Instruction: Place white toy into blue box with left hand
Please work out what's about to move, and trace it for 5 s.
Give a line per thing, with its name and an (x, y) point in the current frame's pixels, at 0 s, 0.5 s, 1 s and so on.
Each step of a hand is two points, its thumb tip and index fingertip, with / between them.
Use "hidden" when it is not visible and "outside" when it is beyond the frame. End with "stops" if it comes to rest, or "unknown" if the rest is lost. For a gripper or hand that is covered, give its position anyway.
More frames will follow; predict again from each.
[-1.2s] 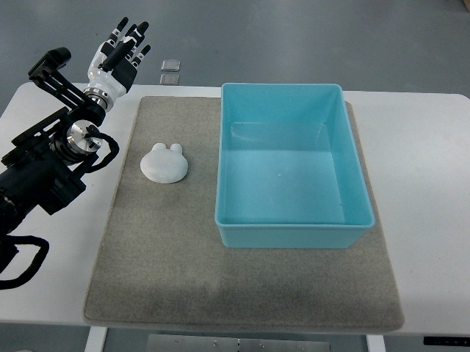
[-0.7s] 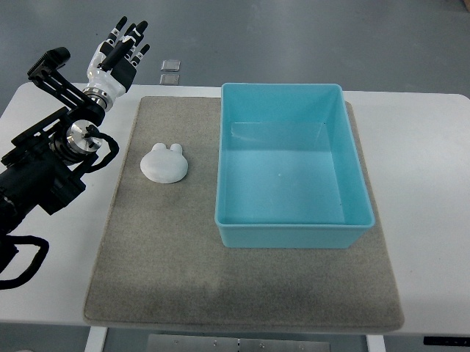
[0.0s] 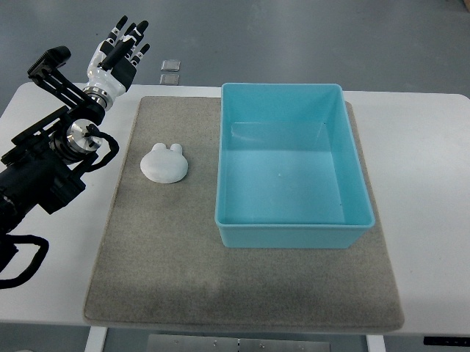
white plush toy: (164, 164) (164, 164) (164, 164) (164, 164) (164, 164) (164, 164) (164, 164) (164, 164) (165, 164) (167, 155) (169, 139)
left robot hand: (146, 23)/(126, 18) (169, 33)/(148, 15) (189, 64)/(174, 27) (179, 115)/(184, 64) (163, 155)/(187, 104) (157, 178)/(189, 130) (156, 184)/(190, 139) (159, 184)/(194, 141) (159, 182)/(189, 150) (162, 169)/(185, 144) (167, 149)/(184, 127)

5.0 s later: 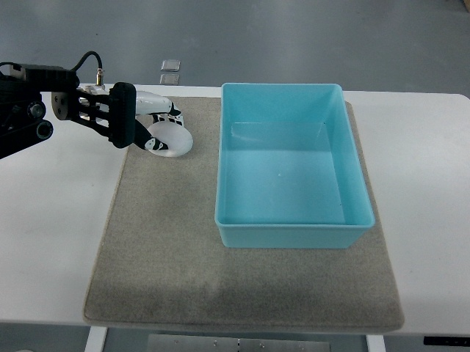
white plush toy: (169, 138) (192, 96) (220, 106) (247, 116) (274, 127) (263, 157) (252, 187) (245, 205) stops
left robot hand: (167, 148)/(184, 126) (191, 107)/(207, 83) (216, 119)/(236, 94) (242, 131)/(266, 105) (266, 141)/(294, 114) (249, 98)/(256, 71) (232, 55)/(218, 28) (213, 23)/(187, 2) (188, 9)/(166, 1) (170, 0)/(149, 0) (164, 7)/(144, 4)

